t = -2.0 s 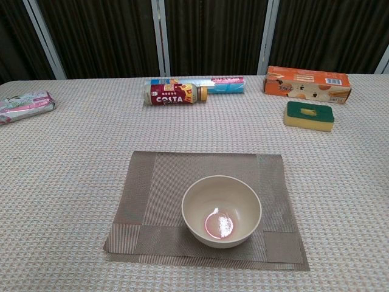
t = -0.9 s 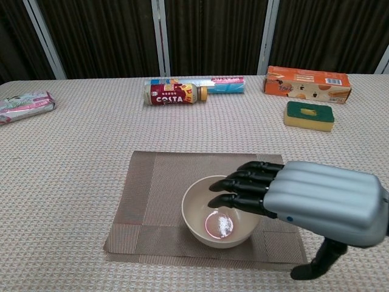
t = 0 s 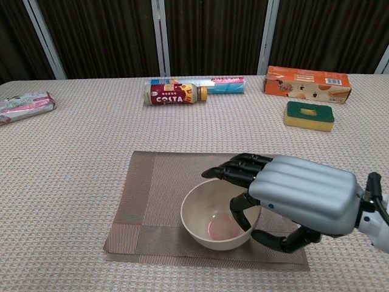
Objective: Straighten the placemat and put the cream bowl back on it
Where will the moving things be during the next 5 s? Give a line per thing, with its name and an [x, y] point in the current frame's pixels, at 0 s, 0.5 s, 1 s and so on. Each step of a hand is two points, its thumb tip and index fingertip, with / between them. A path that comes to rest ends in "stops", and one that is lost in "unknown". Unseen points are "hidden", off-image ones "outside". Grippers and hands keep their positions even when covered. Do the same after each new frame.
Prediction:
cream bowl: [221, 214] [289, 141] [369, 115] [380, 128] [381, 142] stops
left robot hand: outside outside outside outside outside outside [60, 238]/[81, 215] [97, 246]/[113, 230] [105, 247]/[118, 236] [114, 242]/[120, 238] [133, 192]/[135, 189]
right robot hand: [253, 234]/[247, 229] [322, 144]/[316, 135] [388, 123]/[388, 111] outside outside outside outside outside outside outside outside

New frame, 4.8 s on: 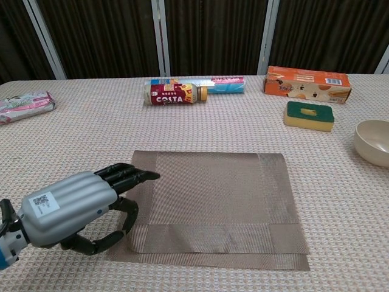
brown woven placemat: [208, 209] [205, 205] [181, 180] [173, 177] [174, 182] [174, 182] [174, 182] [172, 182] [170, 181] [170, 182] [181, 188]
left robot hand: [122, 234]/[125, 232] [149, 128]/[151, 123] [101, 100]/[103, 94] [38, 98]/[37, 58] outside outside outside outside outside outside outside
right robot hand: outside outside outside outside [359, 201]/[310, 148] [334, 208]/[291, 165] [298, 218]/[263, 189] [285, 214]/[255, 186] [274, 211]/[248, 186] [267, 209]/[249, 193] [281, 210]/[276, 204]

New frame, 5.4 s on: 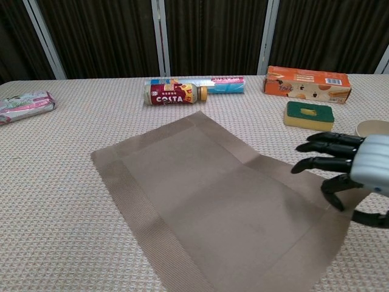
brown woven placemat: [229, 206] [261, 193] [253, 185] [249, 187] [249, 187] [249, 187] [249, 187] [250, 187] [251, 191] [240, 205] [219, 216]
left robot hand: outside outside outside outside [34, 172]/[67, 119] [84, 185]/[115, 146] [110, 190]/[140, 155] [121, 184]/[143, 165] [129, 177]/[135, 174] [112, 202]/[120, 198] [88, 228]/[95, 227]
right robot hand: [352, 215]/[342, 209] [368, 142]/[361, 139] [358, 114]/[309, 100] [379, 105]/[319, 49] outside outside outside outside outside outside outside

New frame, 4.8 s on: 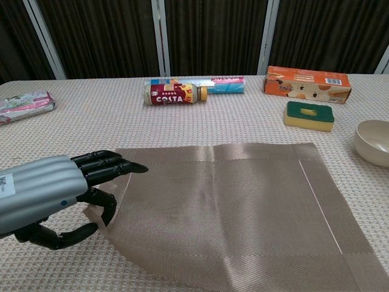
cream bowl: [382, 143] [382, 143] [382, 143] [382, 143] [382, 143] [382, 143] [376, 141] [348, 127] [275, 128] [198, 166] [183, 183]
brown woven placemat: [226, 216] [210, 217] [195, 219] [190, 220] stops
left robot hand: [96, 226]/[104, 224] [76, 230]/[81, 231] [40, 246]/[73, 212] [7, 266]/[81, 178] outside outside outside outside outside outside outside
right robot hand: outside outside outside outside outside [388, 159]/[376, 130] [385, 159]/[374, 139] [362, 143]/[358, 129] [297, 145]/[291, 130] [223, 182]/[214, 169] [217, 198]/[186, 163]

